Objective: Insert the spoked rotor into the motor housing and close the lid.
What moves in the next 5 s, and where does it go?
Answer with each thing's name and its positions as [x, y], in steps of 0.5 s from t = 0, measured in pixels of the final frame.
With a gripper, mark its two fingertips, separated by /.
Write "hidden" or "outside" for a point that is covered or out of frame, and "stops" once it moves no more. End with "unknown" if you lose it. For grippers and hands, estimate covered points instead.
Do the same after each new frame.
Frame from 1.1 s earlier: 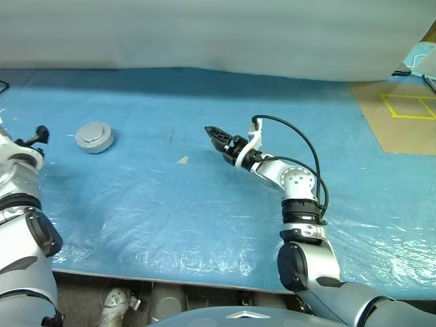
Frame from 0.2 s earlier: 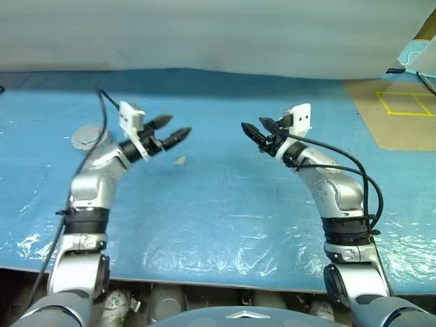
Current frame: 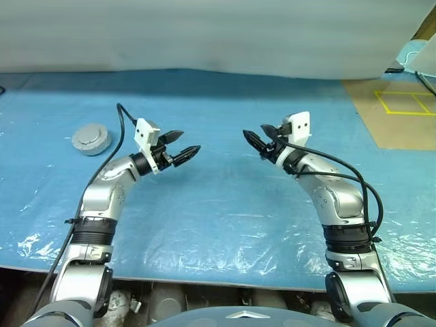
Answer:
left gripper: [184, 131]/[201, 146] [179, 122]/[197, 136] [174, 118]/[194, 131] [173, 118]/[193, 131] [174, 116]/[194, 129] [167, 113]/[188, 125] [149, 110]/[174, 118] [120, 126]/[154, 128] [137, 127]/[171, 129] [144, 122]/[176, 124] [149, 123]/[175, 124]
right gripper: [243, 130]/[261, 125] [250, 128]/[270, 123] [252, 130]/[273, 126] [253, 131]/[274, 127] [254, 131]/[275, 127] [257, 131]/[279, 126] [265, 129]/[290, 124] [272, 127]/[304, 125] [277, 131]/[309, 128] [277, 129]/[309, 127] [279, 130]/[303, 128]

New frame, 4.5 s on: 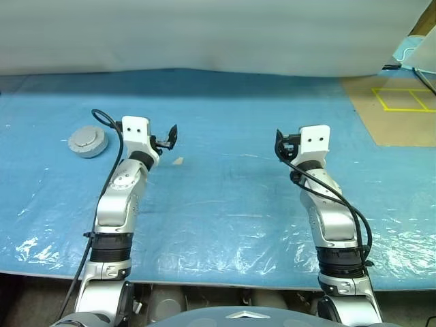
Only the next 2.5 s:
left gripper: [144, 122]/[176, 124] [149, 123]/[175, 124] [154, 123]/[174, 125] [158, 126]/[166, 126] [160, 130]/[165, 130] [158, 127]/[181, 129]
right gripper: [277, 129]/[309, 127] [279, 130]/[303, 128] [281, 130]/[297, 128] [285, 129]/[291, 128] [289, 130]/[293, 130] [274, 134]/[298, 131]

